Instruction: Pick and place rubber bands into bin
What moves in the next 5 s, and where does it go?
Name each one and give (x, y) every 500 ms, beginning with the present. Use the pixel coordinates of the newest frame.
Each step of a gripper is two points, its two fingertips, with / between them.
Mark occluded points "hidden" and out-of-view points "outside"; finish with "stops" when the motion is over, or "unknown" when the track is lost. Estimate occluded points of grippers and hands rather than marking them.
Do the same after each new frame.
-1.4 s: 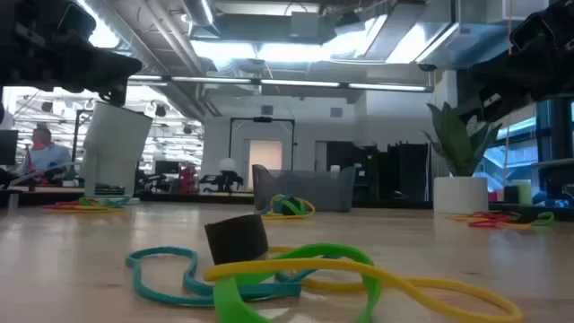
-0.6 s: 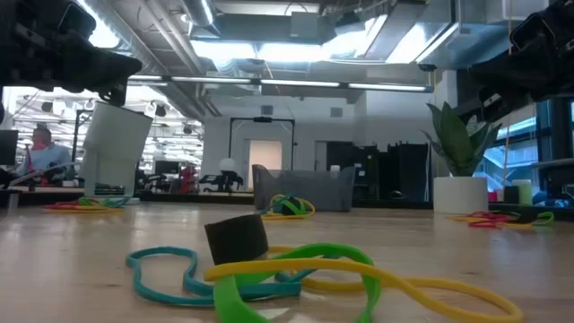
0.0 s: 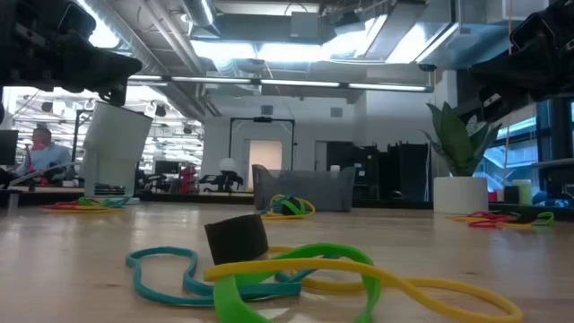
teal rubber band: (509, 216) (509, 216) (509, 216) (509, 216) (509, 216) (509, 216) (509, 216) (509, 216) (509, 216) (513, 216) (501, 187)
green rubber band: (535, 219) (535, 219) (535, 219) (535, 219) (535, 219) (535, 219) (535, 219) (535, 219) (535, 219) (531, 219) (496, 177)
robot's right gripper: (472, 72)/(470, 73) (472, 72)/(470, 73) (470, 72)/(468, 74) (469, 72)/(468, 74) outside (446, 38)/(446, 38) (474, 121)/(478, 122) (500, 190)/(515, 191) (509, 209)/(528, 212) (517, 229)/(533, 229) (514, 202)/(516, 202)

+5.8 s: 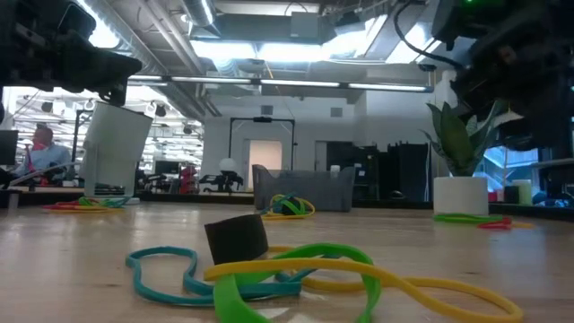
teal rubber band: (499, 159) (482, 158) (361, 113) (334, 143) (307, 173) (280, 204) stops
robot's left gripper: (139, 66)/(138, 66) (139, 66)/(138, 66) (139, 66)/(138, 66) (139, 66)/(138, 66) (139, 66)/(138, 66) (139, 66)/(138, 66) (139, 66)/(138, 66) (139, 66)/(138, 65) (147, 72)/(147, 71) (186, 57)/(186, 57) (251, 45)/(251, 44)
robot's right gripper: (541, 149)/(541, 149) (474, 148)/(474, 149) (352, 97)/(352, 97) (303, 165)/(303, 165) (305, 200)/(305, 200) (304, 200)/(310, 200) (304, 198)/(316, 199) (308, 126)/(318, 130) (355, 97)/(356, 97) (442, 111)/(442, 112) (460, 104)/(460, 104)

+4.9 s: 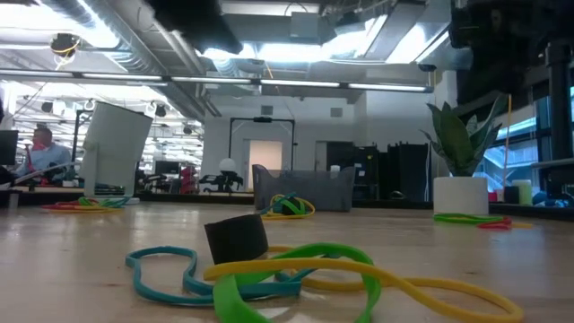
teal rubber band: (220, 275) (220, 275) (220, 275) (218, 275) (212, 275) (203, 275) (201, 275) (199, 276) (187, 267) (175, 216) (220, 175)
green rubber band: (296, 286) (296, 286) (296, 286) (296, 286) (296, 286) (296, 286) (296, 286) (296, 286) (295, 286) (290, 285) (283, 279)
robot's left gripper: (243, 50)/(243, 49) (230, 52)/(229, 51) (147, 170)/(142, 166) (162, 253)/(149, 257) (145, 274)/(144, 275) (148, 154)/(148, 154) (155, 181)/(150, 179) (146, 265)/(132, 274) (117, 261)/(117, 261) (134, 74)/(134, 74) outside

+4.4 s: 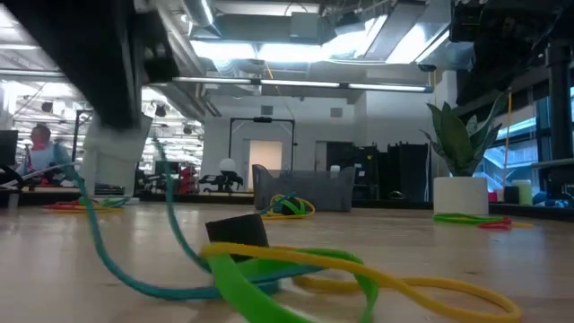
teal rubber band: (166, 224) (211, 183) (257, 142) (302, 100) (303, 124) (289, 146) (289, 191) (289, 195) (289, 199) stops
green rubber band: (291, 286) (285, 280) (278, 274) (271, 268) stops
yellow rubber band: (361, 279) (368, 281) (375, 282) (381, 284) stops
wide black band: (238, 240) (234, 242) (230, 244) stops
robot's left gripper: (125, 112)/(125, 112) outside outside (320, 70)/(320, 70) (310, 82)/(310, 82) (299, 114)/(299, 114) (295, 178)/(295, 178) (297, 179)/(298, 180) (299, 154)/(300, 155) (294, 110)/(294, 110) (256, 114)/(256, 114)
robot's right gripper: (459, 105)/(459, 105) (459, 105)/(459, 106) (458, 105)/(458, 105) (451, 99)/(451, 100) (447, 100)/(447, 101) (434, 99)/(434, 99) (416, 105)/(417, 106) (410, 115)/(410, 115) (410, 116)/(411, 116) (416, 120)/(416, 120) (416, 119)/(416, 120)

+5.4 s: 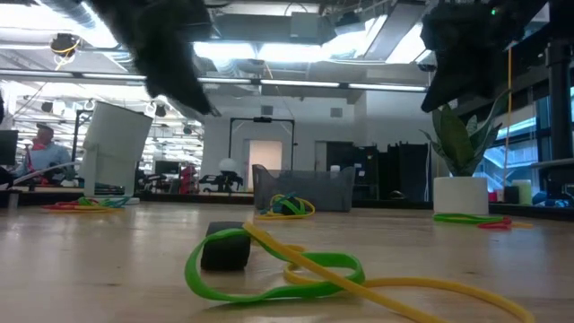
robot's left gripper: (205, 111)/(205, 111) (170, 76)/(170, 76) (160, 62)/(160, 62) (164, 64)/(164, 64) (165, 65)/(165, 64) stops
robot's right gripper: (423, 110)/(423, 110) (491, 95)/(491, 95) outside outside outside outside outside outside outside outside outside

